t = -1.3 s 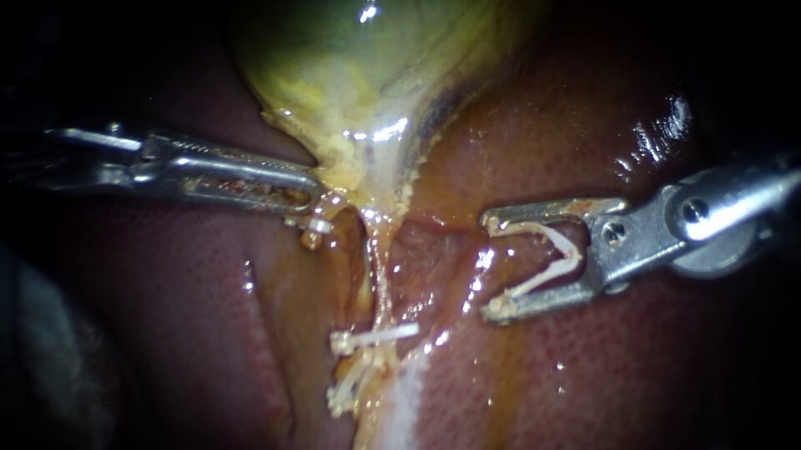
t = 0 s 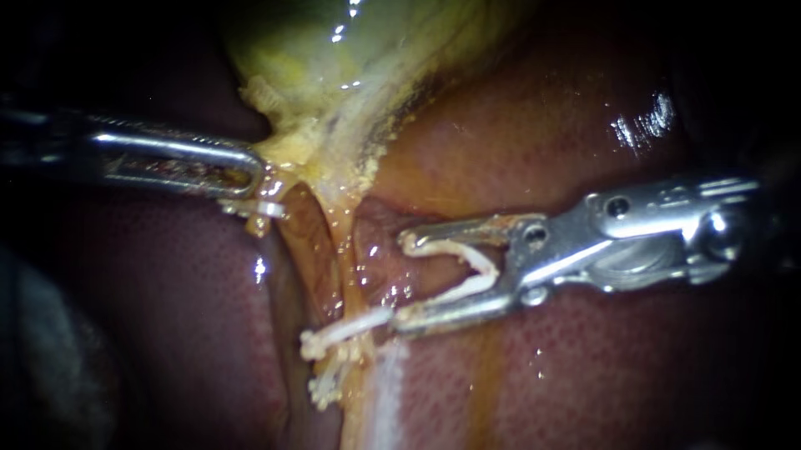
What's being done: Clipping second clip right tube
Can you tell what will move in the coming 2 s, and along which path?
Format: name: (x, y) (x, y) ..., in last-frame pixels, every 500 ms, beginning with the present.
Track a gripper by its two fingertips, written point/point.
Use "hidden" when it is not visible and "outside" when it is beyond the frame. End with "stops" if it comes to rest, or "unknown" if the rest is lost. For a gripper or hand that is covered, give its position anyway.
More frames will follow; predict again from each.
white surgical clip: (454, 278) (412, 308) (370, 338) (347, 354) (342, 357)
right gripper: (402, 240)/(394, 324) (356, 273)/(350, 357) (310, 307)/(306, 389) (287, 330)/(283, 399) (282, 340)/(279, 396)

